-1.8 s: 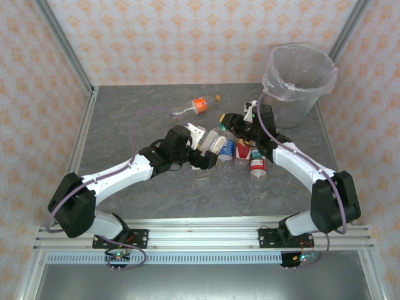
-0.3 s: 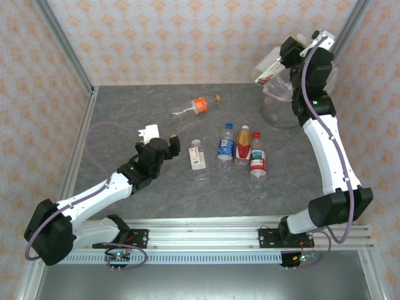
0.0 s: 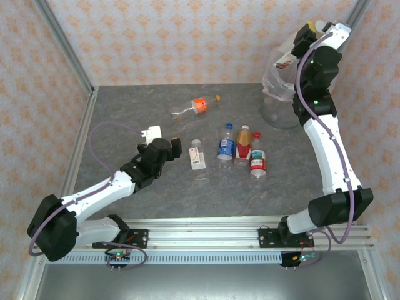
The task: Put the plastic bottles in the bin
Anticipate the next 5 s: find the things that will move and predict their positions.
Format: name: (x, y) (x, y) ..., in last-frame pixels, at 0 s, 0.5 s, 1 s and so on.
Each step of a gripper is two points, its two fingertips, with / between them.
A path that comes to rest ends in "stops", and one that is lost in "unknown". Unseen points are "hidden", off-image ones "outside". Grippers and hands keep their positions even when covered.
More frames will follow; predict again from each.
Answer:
white bottle with printed label: (297, 45) hidden hidden hidden hidden hidden hidden (299, 82) stops
robot's left gripper: (151, 143)/(174, 139) (153, 143)/(176, 140) (153, 144)/(176, 141) (152, 144)/(175, 141) (152, 144)/(175, 141) (152, 144)/(175, 141) (152, 144)/(174, 140) (144, 145)/(167, 140) (137, 151)/(159, 144) stops
robot's right gripper: (311, 25)/(321, 30) (314, 30)/(323, 34) (313, 39)/(322, 42) (303, 58)/(311, 60) (294, 60)/(316, 66) (294, 52)/(317, 59) (257, 37)/(283, 42) (218, 48)/(243, 49) (212, 86)/(236, 83) (202, 110)/(221, 108) (197, 123)/(215, 121)

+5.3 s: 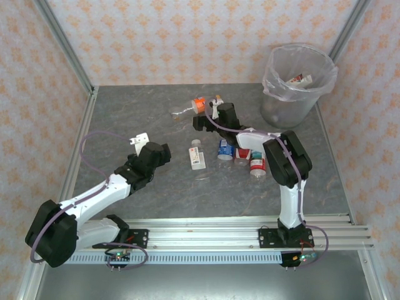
clear bottle with orange label: (194, 107) (194, 107) (194, 107) (194, 107) (193, 107) (193, 107) (196, 109) (195, 114) (197, 114) (203, 105) (212, 102)
robot's left gripper: (140, 153)/(162, 147) (141, 154)/(163, 148) (141, 155)/(163, 149) (140, 155)/(162, 148) (140, 156)/(162, 149) (156, 113)/(178, 111) (174, 103)/(193, 103) (178, 115)/(196, 116) (175, 102)/(193, 104) (159, 110)/(179, 108) (158, 112)/(178, 108)
robot's right gripper: (195, 120)/(213, 117) (190, 98)/(208, 96) (196, 89)/(215, 95) (205, 90)/(220, 103) (207, 95)/(218, 109) (206, 96)/(215, 109) (207, 98)/(214, 108) (205, 100)/(209, 105) (206, 97)/(211, 101) (210, 80)/(216, 83) (216, 71)/(223, 74)

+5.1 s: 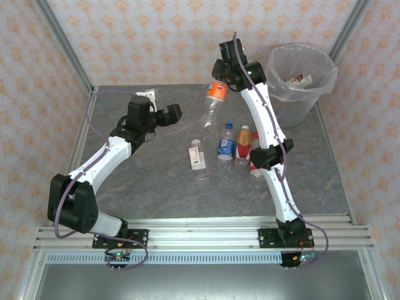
clear bottle with orange label: (214, 102) (241, 100) (268, 84) (294, 67) hidden hidden hidden hidden hidden hidden hidden
robot's left gripper: (159, 112)/(178, 108) (162, 115)/(181, 112) (164, 118)/(183, 114) (164, 119)/(183, 115) (165, 122)/(185, 118) (165, 122)/(185, 118) (167, 122)/(186, 118) (169, 125)/(188, 120) (166, 127)/(185, 121) stops
robot's right gripper: (218, 70)/(225, 73) (244, 64)/(253, 66) (296, 23)/(306, 27) (328, 7)/(338, 11) (330, 17)/(339, 19) (308, 31)/(336, 34) (301, 51)/(333, 50) (276, 111)/(301, 113) (268, 143)/(286, 154) (260, 152)/(277, 161) (257, 152)/(273, 160)

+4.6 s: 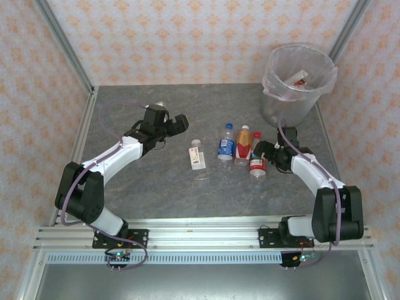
clear bottle with red cap: (258, 157) (261, 157) (265, 157) (268, 157) (271, 150) (274, 133) (280, 111) (291, 79) (317, 55) (310, 50) (300, 52)
robot's left gripper: (165, 128)/(184, 121) (164, 129)/(184, 122) (164, 130)/(183, 123) (163, 130)/(183, 123) (163, 130)/(183, 123) (163, 130)/(183, 123) (164, 131)/(183, 123) (164, 135)/(183, 126) (169, 138)/(188, 130) (167, 140)/(187, 133) (165, 144)/(184, 136)
robot's right gripper: (258, 151)/(276, 160) (259, 152)/(275, 159) (262, 150)/(279, 158) (263, 154)/(276, 159) (268, 146)/(279, 151) (269, 126)/(279, 132) (274, 102)/(283, 107) (285, 70)/(295, 76) (316, 41)/(325, 50) (307, 39)/(318, 48) (297, 43)/(309, 51)

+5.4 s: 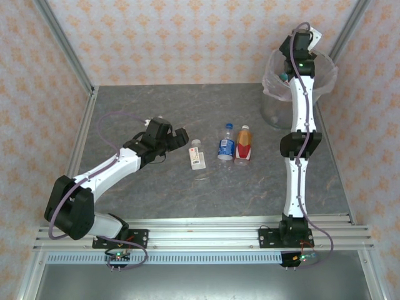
square clear bottle with white cap: (199, 160) (199, 160) (199, 160) (199, 160) (199, 160) (199, 160) (198, 154) (202, 143) (214, 141) (225, 139) (227, 140)
robot's left gripper: (164, 144)/(183, 136) (165, 148)/(185, 141) (170, 154)/(190, 148) (179, 162)/(200, 159) (191, 167)/(212, 166) (191, 168)/(208, 168) (189, 162)/(203, 164) (194, 152)/(207, 156) (208, 148)/(220, 156) (214, 145)/(225, 155) (216, 145)/(227, 155)
robot's right gripper: (291, 43)/(306, 54) (290, 49)/(307, 60) (303, 32)/(326, 46) (281, 35)/(306, 45) (265, 71)/(289, 78) (274, 107)/(297, 115) (267, 129)/(286, 138) (255, 132)/(268, 144) (237, 129)/(246, 140) (229, 127)/(237, 136) (230, 128)/(235, 134)

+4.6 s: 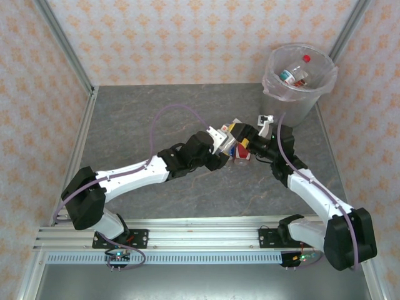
square clear bottle with white cap: (226, 139) (227, 140) (229, 140) (239, 132) (248, 123) (258, 112) (273, 87) (294, 66) hidden hidden hidden
robot's left gripper: (214, 145)/(226, 154) (216, 145)/(227, 155) (218, 146)/(229, 156) (210, 143)/(227, 157) (171, 134)/(194, 133) (148, 148)/(170, 138) (146, 150)/(168, 140) (153, 147)/(175, 139) (154, 147)/(176, 139) stops
robot's right gripper: (230, 128)/(237, 135) (229, 129)/(235, 134) (230, 130)/(233, 134) (240, 127)/(244, 131) (250, 127)/(256, 131) (260, 101)/(268, 105) (275, 74)/(285, 77) (295, 54)/(305, 59) (314, 54)/(323, 60) (299, 62)/(311, 64) (283, 73)/(302, 72)

